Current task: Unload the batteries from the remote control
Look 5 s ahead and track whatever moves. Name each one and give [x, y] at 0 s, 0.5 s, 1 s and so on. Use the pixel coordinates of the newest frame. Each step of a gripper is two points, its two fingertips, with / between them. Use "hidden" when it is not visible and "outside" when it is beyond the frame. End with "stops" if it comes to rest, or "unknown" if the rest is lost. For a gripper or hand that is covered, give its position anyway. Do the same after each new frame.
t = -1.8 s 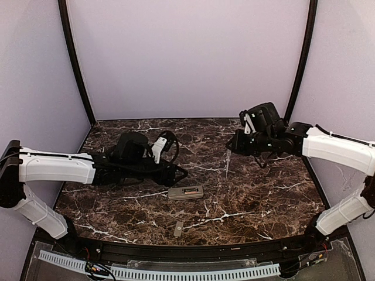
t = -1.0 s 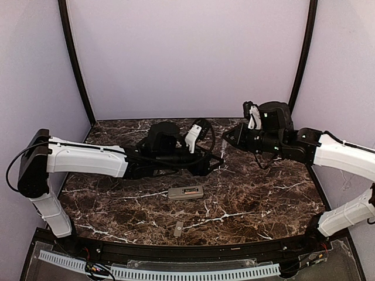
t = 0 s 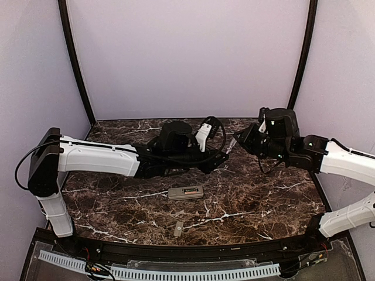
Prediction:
clear-handled screwdriver: [229, 149] [230, 150] [224, 147] [213, 147] [202, 152] [197, 156] [201, 158] [209, 158] [211, 161] stops
robot's left gripper: [224, 154]/[226, 155] [226, 155]/[227, 156] [214, 157]/[215, 157] [205, 154]/[206, 155] [190, 163]/[191, 164] [186, 162]/[187, 164] [190, 164]/[190, 165] [201, 164]/[201, 166] [202, 166]/[202, 167] stops
robot's right gripper: [235, 135]/[237, 136] [237, 136]/[241, 140] [239, 132]/[254, 143] [242, 128]/[256, 135] [235, 135]/[243, 143] [230, 134]/[235, 145] [230, 134]/[235, 146] [218, 142]/[228, 155] [209, 156]/[220, 166] [207, 160]/[215, 165] [207, 162]/[213, 166]

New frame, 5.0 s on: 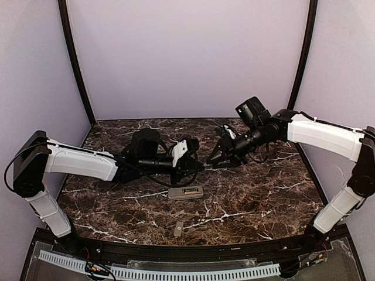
clear-handled screwdriver: [212, 163] [212, 163] [212, 163] [216, 165] [220, 167] [224, 169] [227, 170] [227, 171] [227, 171] [226, 172] [220, 176]
robot's left gripper: [203, 167]/[204, 168] [203, 167]/[204, 169] [199, 152]/[206, 176] [170, 157]/[182, 173] [156, 169]/[172, 182] [165, 183]/[174, 202] [176, 180]/[180, 197] [175, 186]/[178, 201] [175, 187]/[177, 199] [178, 188]/[180, 199] [180, 182]/[182, 195]
robot's right gripper: [207, 162]/[213, 166] [208, 163]/[210, 165] [211, 164]/[213, 165] [218, 164]/[220, 165] [218, 167]/[221, 167] [219, 170]/[222, 170] [225, 173]/[227, 173] [225, 173]/[227, 173] [225, 173]/[227, 173] [225, 175]/[227, 175] [220, 175]/[222, 175]

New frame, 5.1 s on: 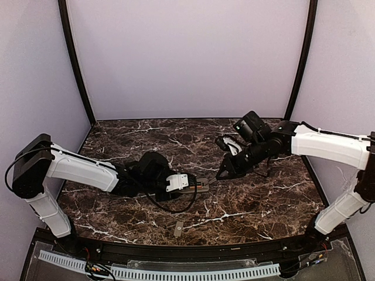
clear-handled screwdriver: [218, 177] [213, 177] [213, 178] [212, 179] [211, 182] [212, 189] [214, 192] [218, 193] [219, 193] stops
grey remote control: [192, 186] [192, 186] [193, 187] [192, 187] [193, 191] [196, 201] stops
black and copper battery: [196, 184] [196, 183] [197, 184] [196, 185] [197, 188] [200, 198] stops
robot's left gripper: [180, 180]/[181, 193] [180, 181]/[182, 194] [180, 183]/[183, 195] [180, 184]/[183, 196] [181, 188]/[184, 200] [185, 199]/[188, 211] [185, 201]/[188, 212] stops
robot's right gripper: [217, 178]/[219, 178] [212, 178]/[214, 178] [211, 178]/[214, 178] [210, 179]/[212, 179] [210, 183]/[213, 182] [211, 192]/[214, 191] [212, 194]/[214, 194] [215, 195]/[217, 195] stops

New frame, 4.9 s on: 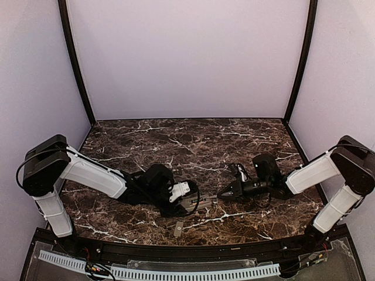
clear-handled screwdriver: [219, 196] [217, 194] [216, 193] [221, 192] [221, 191] [223, 188] stops
grey remote control: [195, 203] [195, 203] [200, 204] [203, 202] [203, 200] [206, 198] [209, 199] stops
black and copper battery: [198, 200] [198, 200] [204, 201] [206, 199] [206, 197] [208, 195] [212, 196] stops
robot's left gripper: [183, 202]/[186, 213] [183, 202]/[186, 213] [188, 201]/[191, 212] [190, 200]/[193, 211] [190, 199]/[194, 210] [192, 198]/[198, 208] [196, 200]/[202, 209] stops
robot's right gripper: [216, 197]/[218, 197] [215, 194]/[216, 194] [214, 194]/[216, 194] [219, 194]/[222, 194] [220, 194]/[223, 193] [222, 188]/[224, 188] stops

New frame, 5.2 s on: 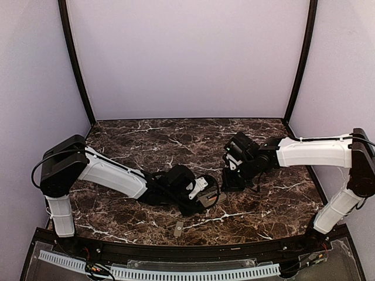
clear-handled screwdriver: [223, 189] [221, 190] [220, 190] [219, 191] [219, 191] [220, 190] [219, 186] [221, 184] [229, 176] [235, 173] [236, 176]
grey remote control: [211, 199] [211, 199] [211, 199] [211, 199] [211, 199] [211, 199] [212, 200] [212, 201] [213, 202] [210, 203] [202, 204]
black and copper battery: [213, 196] [213, 196] [213, 196] [213, 196] [213, 196] [212, 195] [210, 192] [208, 192] [202, 195] [199, 194] hidden
robot's left gripper: [197, 200]/[203, 209] [197, 200]/[204, 209] [198, 200]/[204, 209] [198, 200]/[204, 209] [198, 200]/[204, 209] [198, 200]/[204, 209] [198, 200]/[204, 210] [199, 201]/[204, 211] [200, 199]/[204, 211] [197, 197]/[202, 207] [190, 200]/[195, 210]
robot's right gripper: [222, 190]/[225, 190] [220, 190]/[222, 191] [217, 191]/[220, 191] [217, 192]/[219, 192] [217, 192]/[220, 192] [218, 191]/[220, 191] [215, 187]/[217, 187] [219, 184]/[221, 185] [229, 175]/[232, 175] [234, 173]/[237, 173] [235, 176]/[238, 176]

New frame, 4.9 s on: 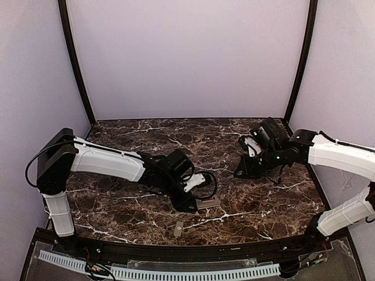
clear-handled screwdriver: [236, 174] [236, 176] [235, 176] [225, 173] [223, 179] [221, 185] [219, 191] [217, 197] [222, 200] [231, 191] [229, 199]
robot's left gripper: [191, 200]/[195, 209] [185, 193]/[195, 212] [180, 184]/[187, 207] [187, 188]/[194, 210] [188, 196]/[193, 215] [191, 201]/[192, 213] [190, 201]/[190, 213] [196, 198]/[189, 209] [202, 193]/[187, 214] [190, 189]/[186, 205] [184, 208]/[184, 215]
robot's right gripper: [235, 175]/[238, 175] [236, 177]/[238, 177] [236, 175]/[238, 175] [222, 174]/[223, 172] [220, 180]/[221, 178] [221, 185]/[222, 183] [218, 191]/[219, 189] [216, 198]/[217, 197] [221, 200]/[222, 198] [231, 191]/[232, 190] [228, 201]/[229, 199]

